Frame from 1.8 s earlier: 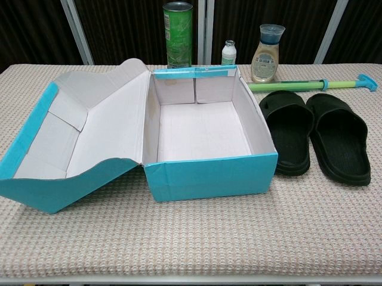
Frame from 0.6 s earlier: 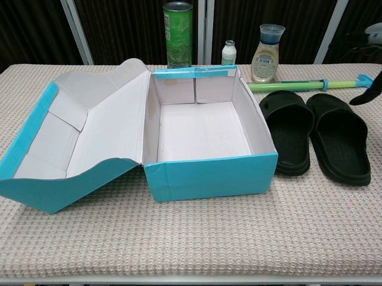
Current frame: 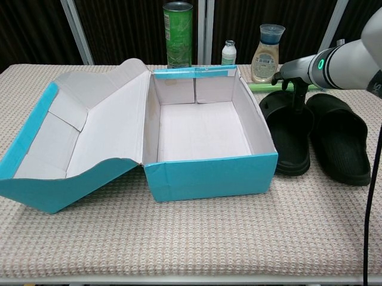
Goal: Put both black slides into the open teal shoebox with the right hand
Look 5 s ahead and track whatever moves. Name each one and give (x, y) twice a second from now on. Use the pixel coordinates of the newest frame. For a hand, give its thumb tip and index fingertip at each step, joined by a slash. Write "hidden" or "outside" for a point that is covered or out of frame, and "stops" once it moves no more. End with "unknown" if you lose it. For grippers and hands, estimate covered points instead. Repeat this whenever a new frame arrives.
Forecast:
black slide sandal: (287, 132) (287, 133) (285, 130) (278, 115) (292, 89) (270, 61) (218, 66) (179, 87) (168, 100) (165, 107) (167, 113)
teal shoebox with hinged lid: (138, 135) (138, 135) (138, 135) (138, 135) (138, 135) (138, 135) (138, 135) (138, 134) (138, 135) (136, 137) (134, 142)
five-fingered robot hand: (295, 117)/(284, 89) (292, 120)/(280, 99) (283, 114)/(270, 97) (276, 91)/(260, 71) (299, 63)/(277, 41) (281, 38)/(257, 15) (228, 45)/(208, 22) (190, 67)/(176, 42) (179, 81)/(168, 53) (174, 91)/(162, 62) (175, 101)/(158, 72)

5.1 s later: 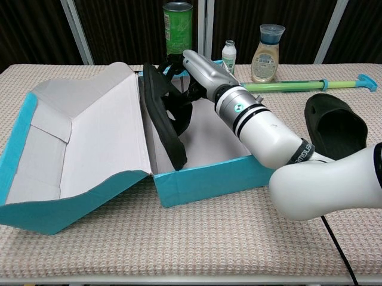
black slide sandal: (167, 114) (165, 119) (167, 126) (166, 126) (166, 126) (166, 126) (166, 127) (166, 130) stops
five-fingered robot hand: (175, 102)/(157, 74) (175, 107)/(156, 78) (175, 113)/(164, 94) (177, 119)/(161, 79) (179, 115)/(164, 73) (180, 118)/(164, 94) (178, 136)/(159, 119) (183, 156)/(165, 140) (181, 164)/(162, 146) (245, 104)/(223, 62) (323, 113)/(307, 73)

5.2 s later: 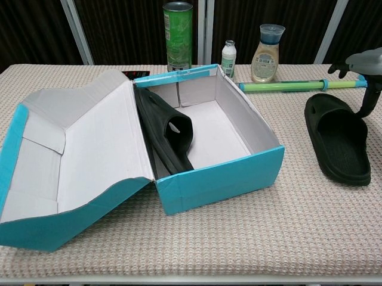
black slide sandal: (338, 138) (338, 138) (335, 137) (317, 116) (295, 63) (244, 68) (206, 91) (211, 108) (212, 116) stops
five-fingered robot hand: (355, 117)/(341, 77) (348, 125)/(326, 93) (333, 120)/(312, 103) (316, 89)/(296, 76) (302, 31)/(275, 14) (252, 36)/(227, 17) (210, 61)/(189, 41) (214, 85)/(191, 64) (213, 98)/(201, 70) (217, 97)/(213, 53) (225, 89)/(211, 49)

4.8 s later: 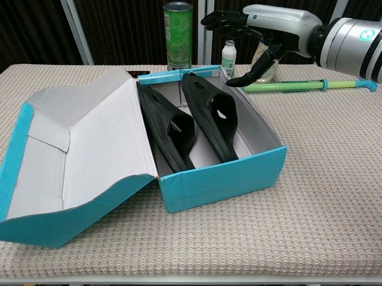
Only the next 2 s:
five-fingered robot hand: (226, 83)/(213, 35) (222, 96)/(207, 70) (221, 114)/(207, 100) (228, 105)/(211, 86) outside

